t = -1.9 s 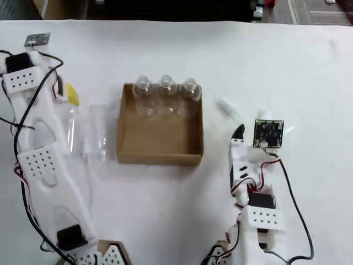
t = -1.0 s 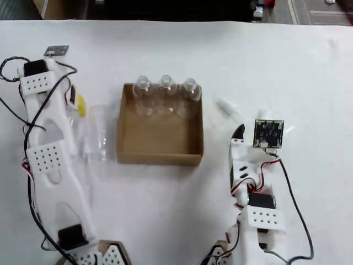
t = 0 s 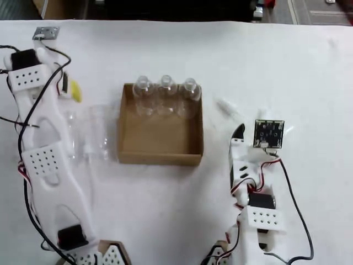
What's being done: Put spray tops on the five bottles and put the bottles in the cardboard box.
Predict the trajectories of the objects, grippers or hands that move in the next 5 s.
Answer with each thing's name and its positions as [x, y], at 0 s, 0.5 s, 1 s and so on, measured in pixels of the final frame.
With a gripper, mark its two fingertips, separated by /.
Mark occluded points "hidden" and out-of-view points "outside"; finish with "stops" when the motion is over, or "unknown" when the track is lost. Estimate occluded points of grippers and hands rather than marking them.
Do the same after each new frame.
clear plastic bottle: [70, 133] [73, 133] [67, 131] [66, 131] [63, 131] [52, 131] [41, 135] [41, 140] [52, 148] [52, 156] [65, 153]
left gripper: [54, 105]/[80, 102] [60, 115]/[83, 114] [60, 117]/[75, 116] [60, 121]/[79, 123] [57, 117]/[73, 117] [48, 107]/[63, 106] [41, 102]/[58, 101] [45, 104]/[62, 104] [53, 103]/[71, 105] [52, 109]/[70, 111] [66, 111]/[83, 116]

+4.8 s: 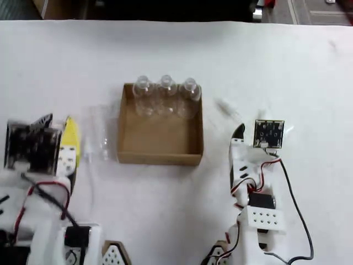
clear plastic bottle: [54, 157] [81, 147] [102, 132] [111, 122] [115, 116] [119, 115] [129, 125] [135, 132] [135, 131] [131, 127] [131, 128]
left gripper: [52, 113]/[70, 116] [86, 108]/[102, 115] [108, 95]/[123, 103] [109, 91]/[125, 98] [107, 92]/[123, 98] [112, 93]/[127, 98] [126, 103]/[140, 108] [135, 111]/[147, 116] [132, 110]/[144, 115] [125, 106]/[138, 110] [126, 105]/[138, 109]

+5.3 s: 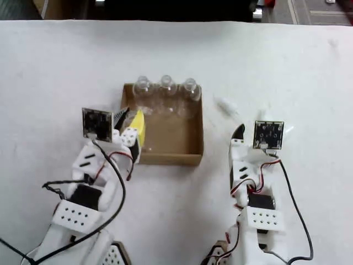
clear plastic bottle: [134, 129] [132, 133] [133, 135] stops
clear plastic bottle: [100, 131] [100, 131] [100, 131] [100, 131] hidden hidden [100, 131] [100, 131] [100, 131] [97, 131] [91, 130]
white spray top with tube: hidden [89, 158] [89, 158] [89, 158] hidden hidden [89, 158] [89, 158] [89, 158] [87, 162] [82, 170]
left gripper: [129, 107]/[141, 110] [130, 114]/[141, 117] [130, 117]/[146, 121] [127, 114]/[152, 119] [112, 111]/[138, 115] [84, 122]/[108, 123] [57, 132]/[78, 131] [66, 117]/[87, 120] [74, 101]/[96, 108] [65, 99]/[85, 110] [45, 105]/[62, 122]

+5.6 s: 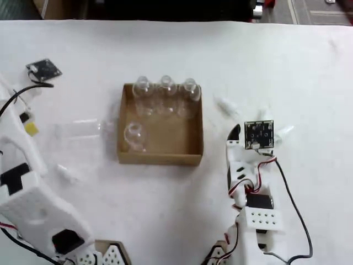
clear plastic bottle: [84, 130] [84, 130] [85, 129] [87, 126] [88, 124] [89, 122] [90, 122] [91, 122] [120, 121] [160, 118] [177, 118]
left gripper: [21, 113]/[34, 135] [62, 111]/[73, 137] [97, 110]/[106, 139] [103, 113]/[111, 139] [104, 114]/[111, 136] [103, 113]/[111, 131] [102, 110]/[111, 126] [101, 107]/[110, 122] [129, 99]/[141, 112] [169, 93]/[182, 106] [181, 92]/[193, 104]

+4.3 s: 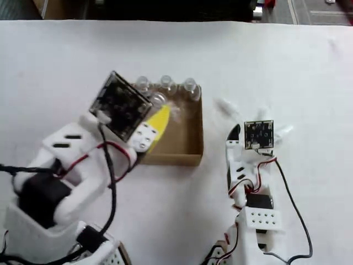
clear plastic bottle: [146, 119] [177, 118] [175, 117] [172, 117] [175, 129] [178, 129] [176, 131] [174, 138] stops
left gripper: [154, 93]/[168, 105] [187, 93]/[197, 108] [170, 92]/[184, 99] [165, 94]/[177, 99] [176, 108]/[187, 115] [178, 109]/[189, 115] [176, 112]/[187, 119] [172, 120]/[199, 131] [142, 113]/[178, 123] [57, 113]/[97, 110] [51, 110]/[91, 110]

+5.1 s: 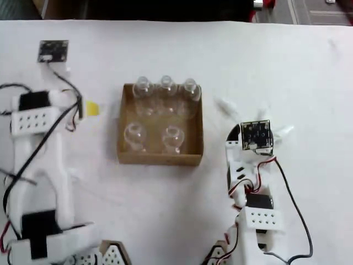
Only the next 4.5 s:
white spray top with tube: [114, 116] [114, 116] [113, 117] [110, 118] [106, 119] [102, 120] [100, 118] [99, 100] hidden hidden
left gripper: [58, 109]/[99, 110] [78, 103]/[112, 104] [89, 106]/[119, 108] [89, 106]/[117, 108] [86, 103]/[116, 103] [90, 110]/[117, 112] [99, 105]/[110, 107] [101, 83]/[110, 84] [76, 57]/[84, 57] [99, 57]/[108, 57]

